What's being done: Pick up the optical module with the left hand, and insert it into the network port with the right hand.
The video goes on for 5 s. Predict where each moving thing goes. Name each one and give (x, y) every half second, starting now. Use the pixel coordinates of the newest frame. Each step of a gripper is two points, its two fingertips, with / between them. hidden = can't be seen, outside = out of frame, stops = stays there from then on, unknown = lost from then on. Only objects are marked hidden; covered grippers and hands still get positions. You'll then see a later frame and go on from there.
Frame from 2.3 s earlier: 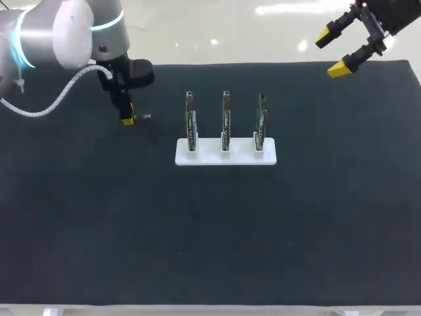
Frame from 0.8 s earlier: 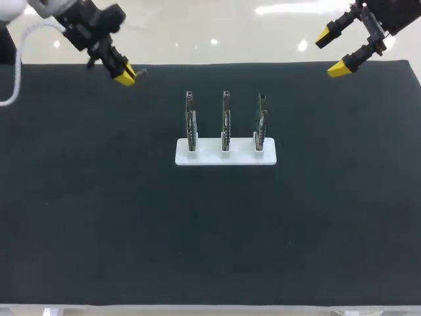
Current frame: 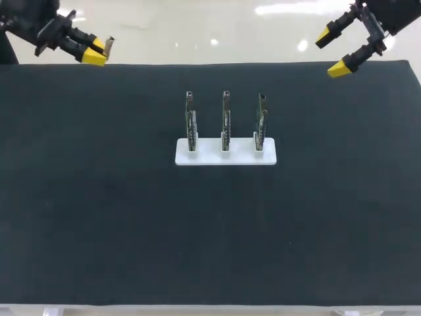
small metal optical module: (108, 49) (101, 49) (122, 46) (158, 44) (191, 49) (204, 54) (213, 58) (216, 60) stops
robot's left gripper: (111, 53)/(103, 64) (105, 58)/(98, 70) (120, 49)/(114, 63) (163, 46)/(160, 59) (194, 54)/(193, 67) (216, 66)/(215, 78) stops
robot's right gripper: (330, 73)/(319, 47) (330, 73)/(319, 47) (330, 73)/(319, 47) (330, 73)/(319, 47) (330, 73)/(319, 47) (330, 73)/(319, 47) (330, 73)/(319, 47) (314, 68)/(306, 42) (258, 67)/(261, 42) (228, 69)/(233, 42) (210, 64)/(215, 37)

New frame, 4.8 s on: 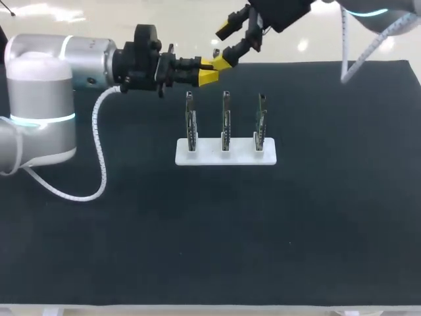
small metal optical module: (216, 60) (216, 60) (216, 60) (217, 60) (219, 60) (221, 61) (219, 61) (217, 61) (235, 65) (255, 72) (261, 81)
robot's left gripper: (219, 66)/(217, 78) (219, 66)/(217, 78) (219, 66)/(217, 78) (219, 66)/(217, 78) (218, 58)/(215, 87) (188, 56)/(184, 83) (151, 55)/(145, 84) stops
robot's right gripper: (216, 66)/(220, 38) (206, 63)/(211, 40) (211, 61)/(213, 49) (214, 57)/(214, 53) (216, 56)/(217, 52) (219, 55)/(220, 51) (216, 55)/(217, 51) (211, 55)/(212, 51) (233, 57)/(233, 53) (253, 70)/(253, 66) (260, 79)/(259, 75)

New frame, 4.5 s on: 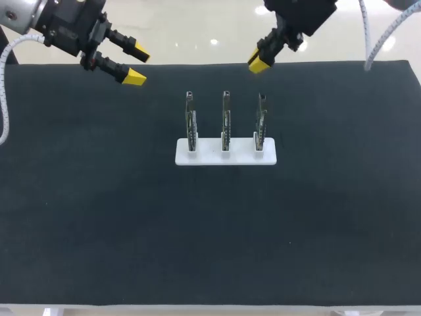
small metal optical module: (255, 72) (261, 81) (264, 85) stops
robot's right gripper: (253, 70)/(253, 66) (260, 79)/(259, 75) stops

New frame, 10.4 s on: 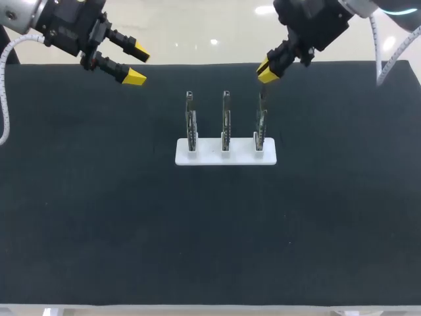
small metal optical module: (264, 86) (262, 86) (262, 86) (262, 87) (263, 88) (263, 88) (264, 89) (264, 89) (264, 89) (264, 91) (263, 95)
robot's right gripper: (262, 79)/(261, 75) (260, 79)/(259, 75) (260, 80)/(260, 76) (260, 80)/(260, 76) (260, 82)/(259, 78) (259, 85)/(257, 69) (262, 79)/(261, 70) (262, 76)/(262, 76) (263, 75)/(263, 75) (262, 79)/(262, 79) (260, 88)/(260, 88)

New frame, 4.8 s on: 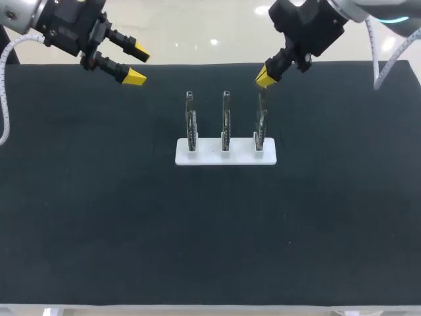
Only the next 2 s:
robot's right gripper: (261, 84)/(261, 84) (260, 91)/(260, 90) (261, 93)/(261, 93) (260, 93)/(260, 93) (267, 79)/(267, 78)

